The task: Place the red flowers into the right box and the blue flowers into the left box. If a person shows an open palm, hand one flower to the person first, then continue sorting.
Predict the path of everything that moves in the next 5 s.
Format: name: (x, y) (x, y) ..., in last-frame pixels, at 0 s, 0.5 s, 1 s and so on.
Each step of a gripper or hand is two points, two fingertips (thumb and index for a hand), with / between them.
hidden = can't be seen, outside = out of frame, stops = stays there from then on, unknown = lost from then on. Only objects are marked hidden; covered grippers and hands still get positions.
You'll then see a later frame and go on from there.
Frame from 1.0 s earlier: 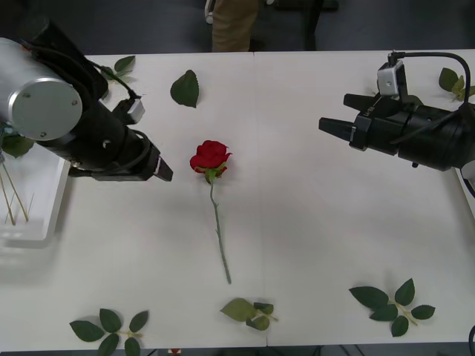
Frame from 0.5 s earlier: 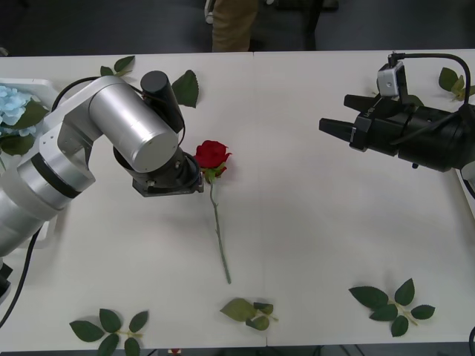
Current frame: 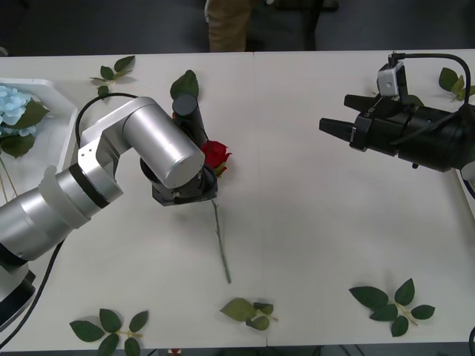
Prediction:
red rose with green stem: (214, 202) (217, 203) (219, 205) (219, 206) (218, 206) (216, 206) (215, 203) (215, 120) (256, 60) (284, 56) (297, 59)
human hand: outside outside outside outside outside outside (335, 15)/(307, 48) (313, 78)/(283, 108) (305, 96)/(273, 124) (305, 99)/(272, 126) (305, 100)/(272, 127)
robot's left gripper: (213, 194)/(173, 200) (222, 208)/(182, 208) (229, 208)/(188, 209) (233, 218)/(193, 216) (231, 216)/(191, 215) (221, 212)/(208, 212) (214, 211)/(214, 211) (210, 143)/(209, 142) (260, 70)/(260, 70) (308, 81)/(308, 80) (307, 78)/(307, 78)
robot's right gripper: (321, 120)/(343, 100) (321, 120)/(343, 100) (321, 121)/(343, 100) (322, 121)/(344, 100) (322, 121)/(344, 100) (322, 122)/(344, 101) (322, 123)/(344, 102) (322, 123)/(344, 102) (322, 124)/(344, 103) (323, 131)/(341, 109) (364, 139)/(364, 126)

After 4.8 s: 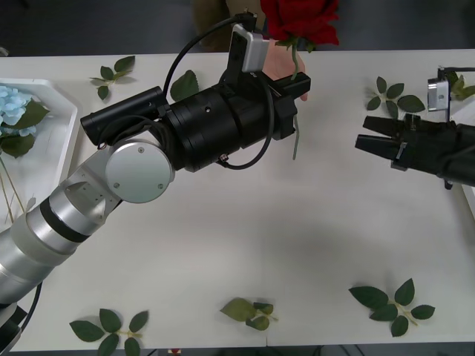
red rose with green stem: (297, 59) (296, 59) (295, 58) (286, 58) (298, 43) (303, 25) (302, 9) (293, 7) (294, 6) hidden hidden
robot's left gripper: (307, 78)/(307, 78) (307, 78)/(307, 78) (308, 78)/(307, 78) (302, 74)/(301, 73) (316, 81)/(288, 65) (323, 85)/(283, 62) (285, 121)/(256, 90) (149, 149)/(146, 104) (153, 181)/(146, 152) stops
robot's right gripper: (357, 138)/(364, 121) (330, 136)/(327, 129) (281, 120)/(285, 112) (273, 111)/(273, 111) (273, 109)/(274, 109) (299, 69)/(300, 68) (285, 14)/(286, 13) outside (276, 1)/outside (355, 31)/(365, 24) (335, 122)/(341, 101)

